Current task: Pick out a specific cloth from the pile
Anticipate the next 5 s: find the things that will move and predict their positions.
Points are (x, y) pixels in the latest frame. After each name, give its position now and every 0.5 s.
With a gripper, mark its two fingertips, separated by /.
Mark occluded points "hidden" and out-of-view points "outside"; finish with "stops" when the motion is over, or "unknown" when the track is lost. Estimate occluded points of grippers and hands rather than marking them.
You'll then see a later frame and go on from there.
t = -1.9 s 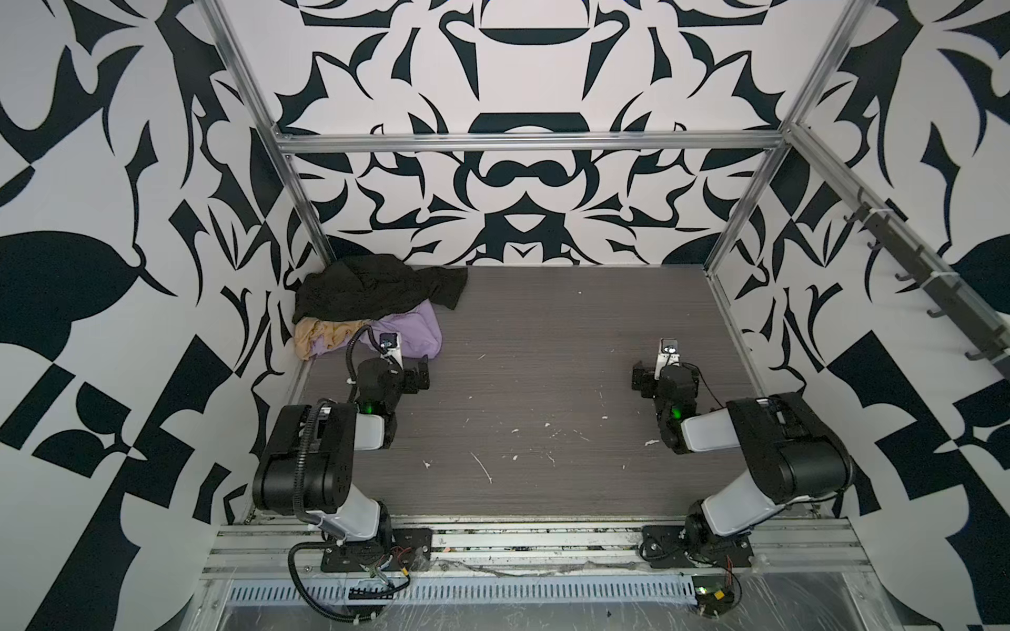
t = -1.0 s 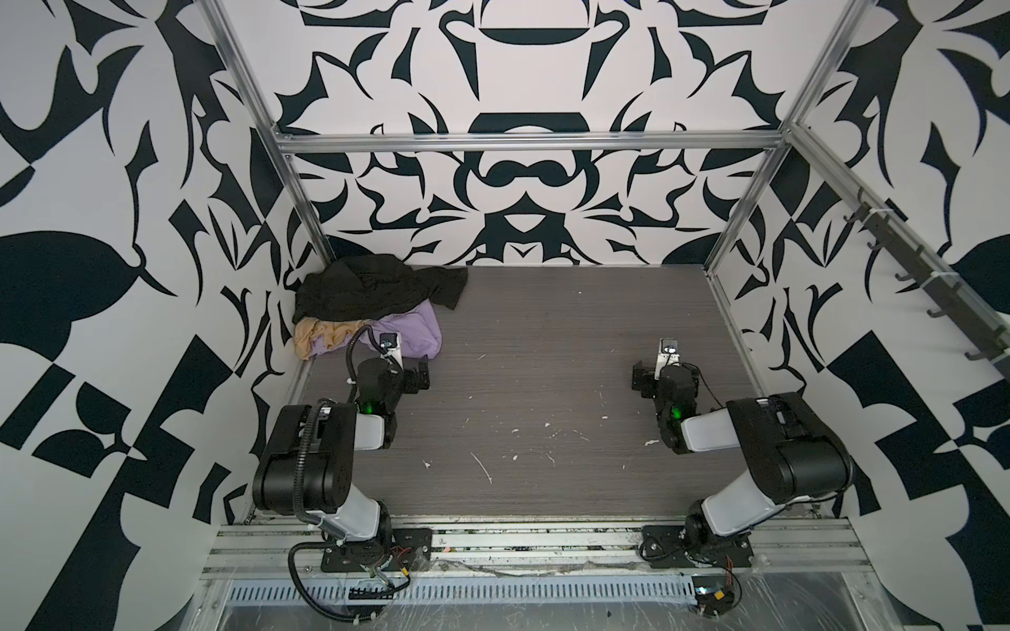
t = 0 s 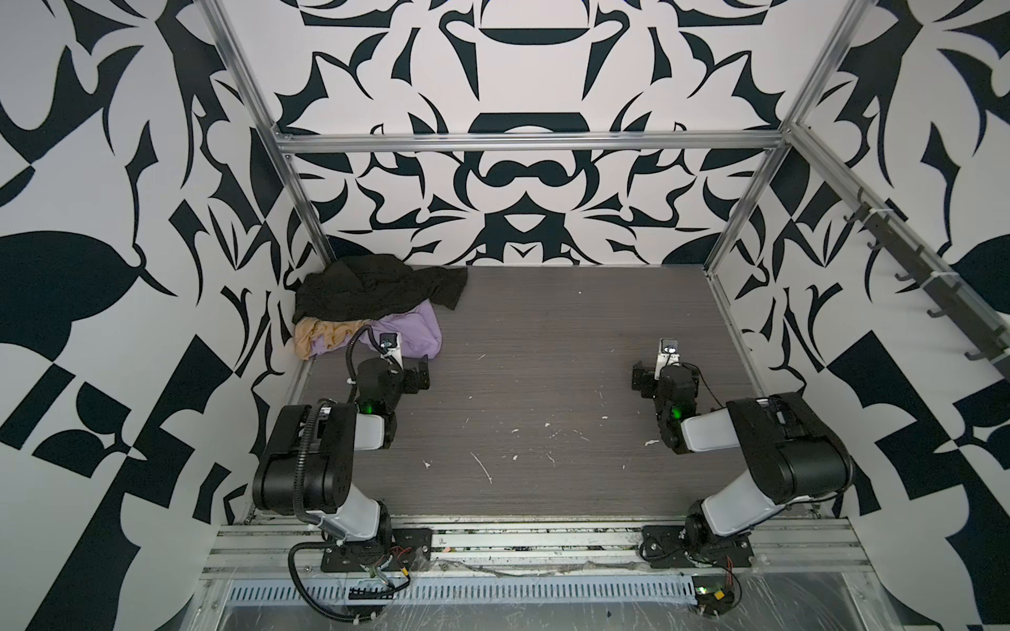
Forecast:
robot's left gripper: (388, 356)/(425, 357) (377, 355)/(416, 352) (378, 323)/(419, 314) (391, 342)/(426, 325) (376, 352)/(398, 332) (370, 346)/(383, 327) (375, 352)/(385, 335) (376, 351)/(385, 338) (380, 347)/(383, 341) (383, 344)/(383, 343) (381, 332)/(382, 331)
robot's right gripper: (641, 363)/(682, 366) (644, 359)/(684, 362) (657, 326)/(693, 333) (579, 342)/(611, 342) (529, 351)/(565, 344) (507, 353)/(543, 342) (501, 358)/(536, 346) (497, 361)/(531, 347) stops

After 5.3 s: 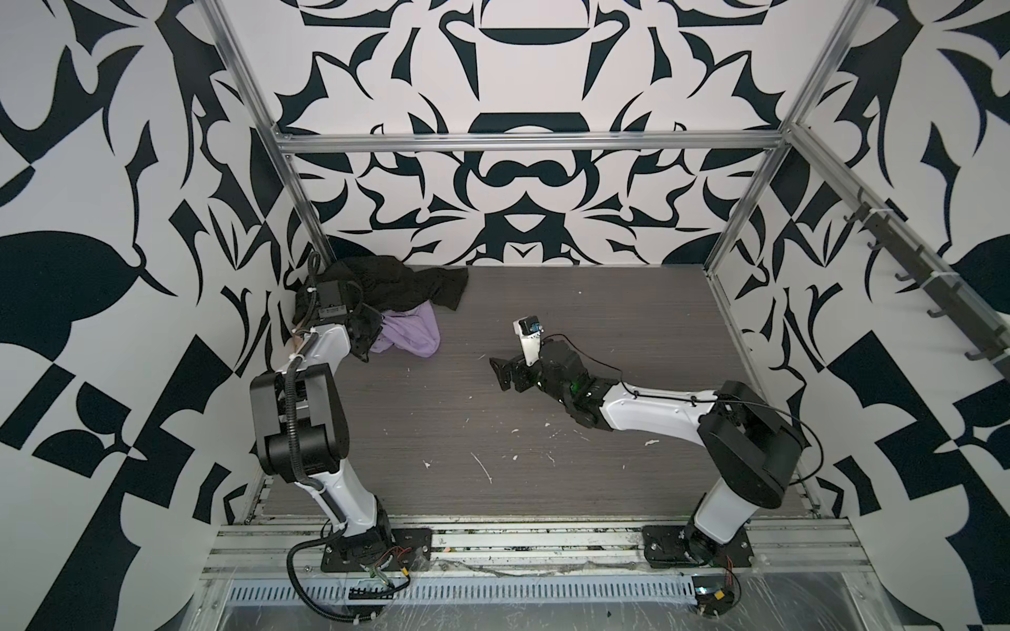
purple cloth: (395, 330) (390, 329) (386, 328) (381, 329) (375, 334) (377, 332) (391, 319) (397, 310) (424, 290) (457, 285) (488, 301)
black cloth: (376, 289) (377, 291) (377, 292) (378, 297) (379, 305) (379, 310) (378, 313) (375, 318) (370, 320) stops
tan cloth: (320, 338) (319, 339) hidden hidden (322, 352) (328, 357) (341, 366) (350, 372) (363, 373) stops
robot's left gripper: (379, 326)/(379, 325) (375, 313)/(376, 312) (371, 301)/(372, 300) (367, 294)/(367, 293) (356, 290)/(356, 289) (365, 270)/(365, 269) (367, 253)/(367, 252) (380, 233)/(379, 232) (403, 198)/(403, 197) (448, 198)/(448, 196) (486, 218)/(486, 216)
robot's right gripper: (491, 360)/(524, 344) (491, 357)/(525, 340) (491, 359)/(525, 343) (492, 356)/(527, 340) (489, 361)/(524, 344) (484, 352)/(521, 335) (484, 349)/(521, 332) (484, 349)/(521, 331) (488, 345)/(525, 325) (516, 338)/(556, 303) (533, 355)/(569, 310)

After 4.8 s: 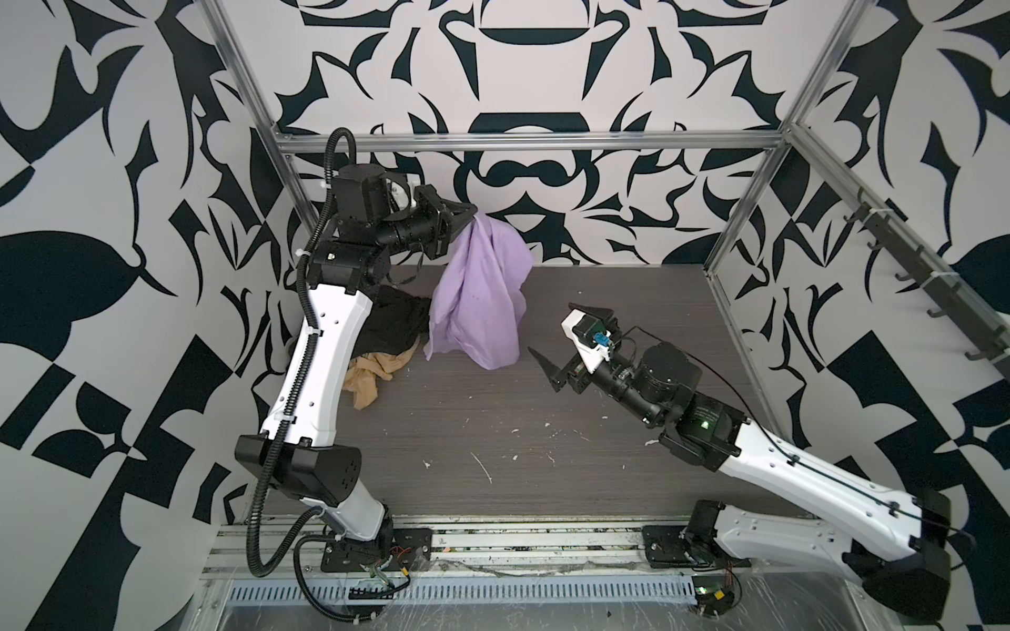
purple cloth: (480, 295) (500, 311) (529, 349) (529, 371) (527, 375) (534, 378) (545, 383) (552, 382) (558, 385) (562, 388) (557, 400)
robot's left gripper: (474, 210)/(475, 208) (506, 232)/(507, 231) (540, 272)/(540, 272) (544, 307)/(545, 307) (548, 306)/(549, 306) (551, 306)/(552, 306) (522, 291)/(549, 285) (502, 291)/(536, 288) (493, 303)/(530, 302) stops
robot's right gripper: (529, 347)/(568, 306) (538, 362)/(570, 312) (551, 363)/(584, 310) (557, 339)/(587, 295) (535, 337)/(555, 305) (539, 323)/(540, 321) (551, 333)/(553, 330) (557, 326)/(560, 324) (570, 320)/(573, 318) (570, 338)/(572, 336) (556, 369)/(558, 366)

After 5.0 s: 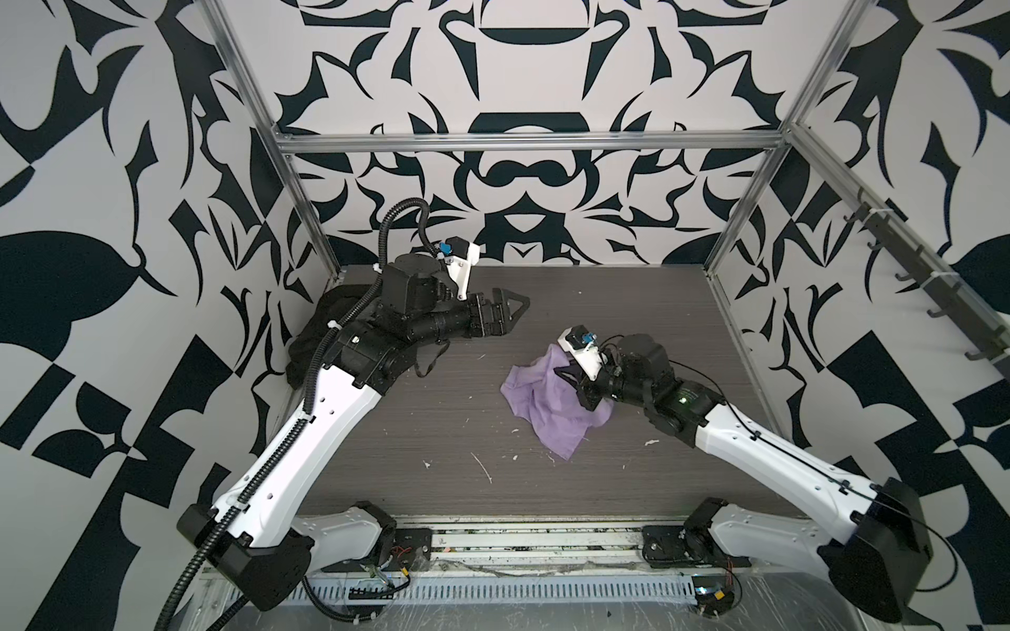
purple cloth: (557, 401) (550, 407) (552, 406) (557, 401) (557, 401) (557, 404) (554, 408) (547, 421) (543, 433) (540, 439) (536, 443)
robot's left gripper: (491, 303)/(529, 302) (492, 303)/(529, 302) (490, 308)/(528, 307) (484, 319)/(522, 318) (483, 322)/(521, 321) (483, 322)/(521, 320) (484, 363)/(519, 357) (481, 375)/(515, 367) (471, 367)/(506, 360) stops
robot's right gripper: (555, 371)/(557, 368) (533, 407)/(535, 404) (554, 382)/(556, 380) (563, 367)/(565, 365) (561, 370)/(571, 363) (551, 382)/(569, 371) (546, 394)/(562, 385) (536, 418)/(547, 404) (533, 433)/(539, 415) (529, 441)/(532, 422) (525, 448)/(527, 426)

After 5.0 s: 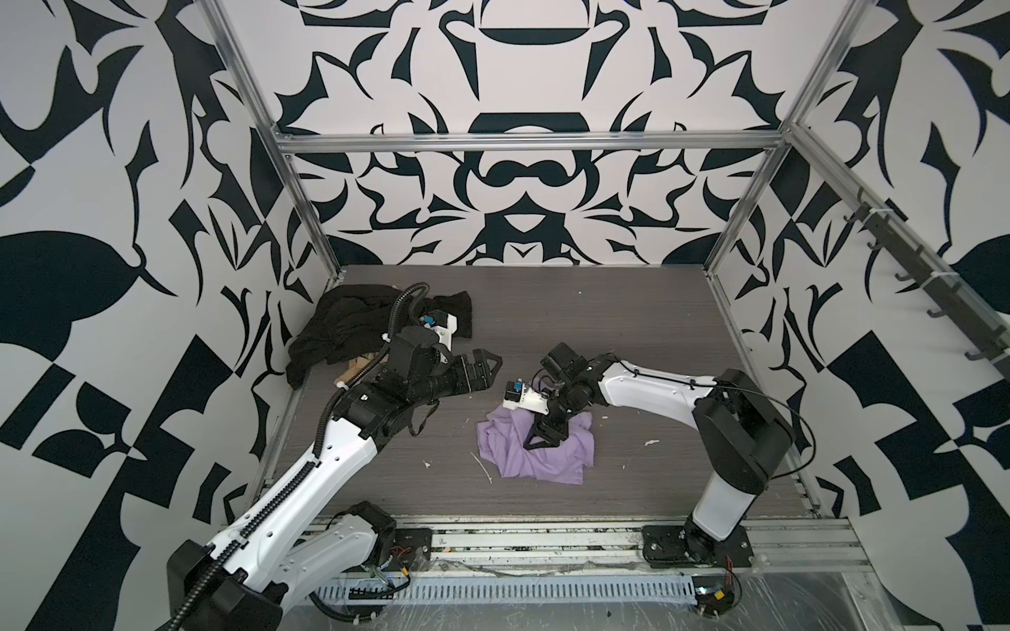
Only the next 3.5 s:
robot's left gripper: (465, 368)/(501, 361) (465, 368)/(501, 361) (464, 371)/(500, 365) (438, 373)/(478, 368) (402, 361)/(440, 364) (391, 357)/(422, 358) (375, 358)/(415, 354) unknown
robot's right gripper: (525, 448)/(527, 427) (523, 458)/(523, 436) (521, 461)/(522, 435) (534, 419)/(542, 387) (601, 381)/(629, 367) (635, 379)/(665, 375) (636, 358)/(677, 358) unknown

